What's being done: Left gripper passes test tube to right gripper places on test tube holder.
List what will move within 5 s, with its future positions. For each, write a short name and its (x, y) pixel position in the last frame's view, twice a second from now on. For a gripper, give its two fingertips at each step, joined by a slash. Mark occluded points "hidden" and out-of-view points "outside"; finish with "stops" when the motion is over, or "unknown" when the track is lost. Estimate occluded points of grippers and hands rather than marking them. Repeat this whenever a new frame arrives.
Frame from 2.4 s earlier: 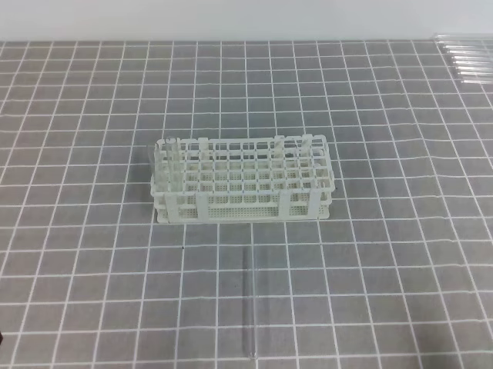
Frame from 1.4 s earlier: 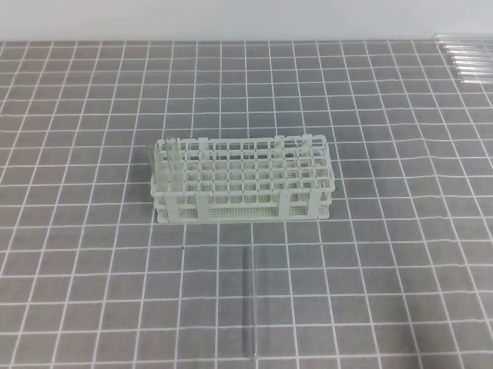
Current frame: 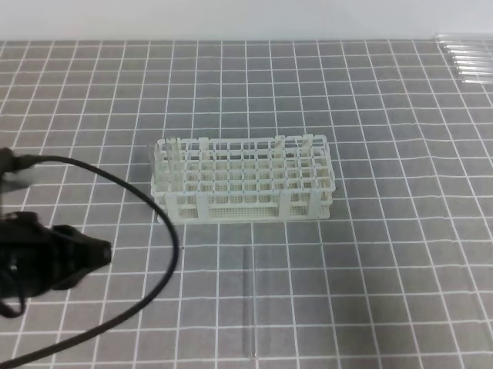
clear glass test tube: (250, 302) (250, 302) (250, 302) (250, 302) (250, 302) (250, 302) (250, 302) (248, 302) (250, 301) (247, 278) (235, 223)
left gripper: (109, 245)/(109, 259) (192, 256)/(194, 270) (276, 268)/(280, 281) (265, 273)/(284, 287) (253, 278)/(287, 292) (240, 291)/(280, 307) (232, 306)/(268, 321) (236, 311)/(262, 322) (238, 316)/(255, 324) (232, 300)/(244, 308) (217, 253)/(229, 262)
right gripper: outside outside outside outside outside outside outside outside outside (477, 287)/(481, 271) (460, 284)/(463, 268)

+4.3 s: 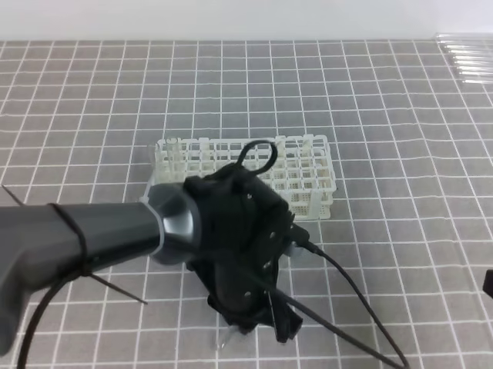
clear glass test tube: (252, 301) (240, 245) (205, 220) (196, 215) (202, 212) (214, 211) (225, 200) (227, 191) (229, 184) stops
left gripper: (239, 319)/(250, 327) (223, 272)/(235, 281) (193, 247)/(207, 255) (189, 235)/(206, 245) (196, 226)/(215, 238) (208, 223)/(226, 235) (220, 213)/(237, 225) (221, 207)/(238, 220) (222, 202)/(240, 214) stops
right gripper: (485, 288)/(488, 272) (467, 285)/(470, 269) (415, 265)/(417, 250) (349, 216)/(353, 202) (310, 196)/(317, 183) (282, 195)/(304, 174) (243, 165)/(284, 132) (215, 144)/(256, 117) (189, 125)/(228, 103) (191, 124)/(217, 110) (189, 127)/(208, 115)

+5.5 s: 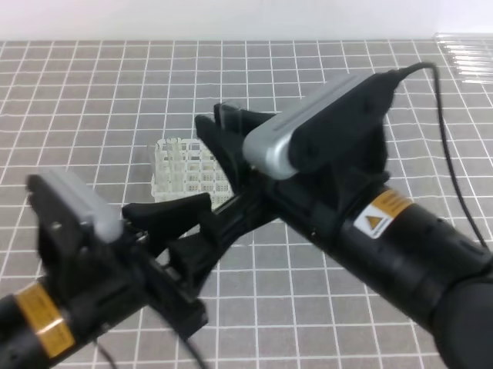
clear glass test tube: (240, 177) (242, 186) (244, 195) (245, 200) (247, 184) (242, 120) (187, 128) (188, 136) (190, 138) (191, 137) (193, 133)
left gripper: (207, 199)/(233, 233) (154, 256)/(174, 282) (100, 313)/(115, 331) (79, 337)/(91, 352) stops
right gripper: (198, 120)/(218, 108) (200, 131)/(219, 119) (202, 142)/(220, 130) (202, 148)/(220, 135) (207, 136)/(225, 122) (218, 75)/(236, 65) (160, 84)/(175, 75) (164, 93)/(178, 85) (166, 98)/(180, 90) (167, 97)/(181, 89) (171, 91)/(185, 84)

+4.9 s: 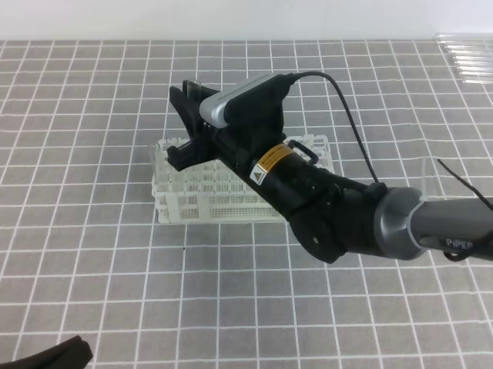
clear glass test tube: (193, 132) (191, 136) (190, 143) (191, 159) (193, 178) stops
right gripper: (172, 90)/(186, 83) (168, 95)/(182, 88) (166, 104)/(180, 96) (165, 110)/(182, 100) (165, 110)/(188, 96) (207, 96)/(228, 80) (343, 139)/(352, 123) (420, 234)/(427, 222) outside outside outside

